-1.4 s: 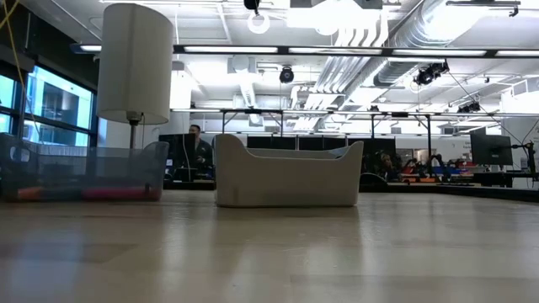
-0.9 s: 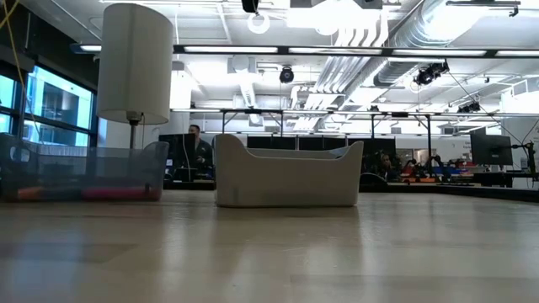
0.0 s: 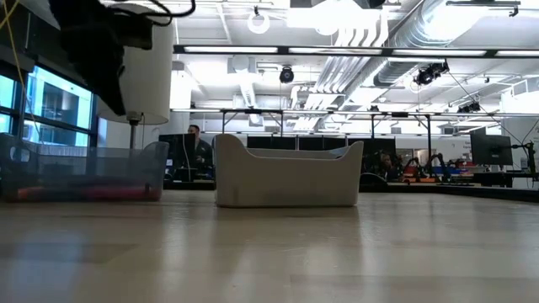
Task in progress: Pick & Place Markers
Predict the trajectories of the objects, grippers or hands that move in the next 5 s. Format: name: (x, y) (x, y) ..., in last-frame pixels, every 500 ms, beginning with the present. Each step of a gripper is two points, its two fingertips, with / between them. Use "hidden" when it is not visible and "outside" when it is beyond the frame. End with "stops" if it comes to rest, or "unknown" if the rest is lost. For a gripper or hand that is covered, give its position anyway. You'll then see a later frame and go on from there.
robot's left gripper: (127, 110)/(127, 109) (142, 111)/(143, 111) (140, 84)/(140, 84) (110, 71)/(110, 71) (120, 72)/(120, 72) (135, 78)/(135, 78) stops
robot's right gripper: outside outside outside outside outside outside (316, 57)/(319, 60) (378, 117)/(377, 117) (421, 84)/(421, 84) (428, 65)/(428, 65) (429, 68)/(429, 68)

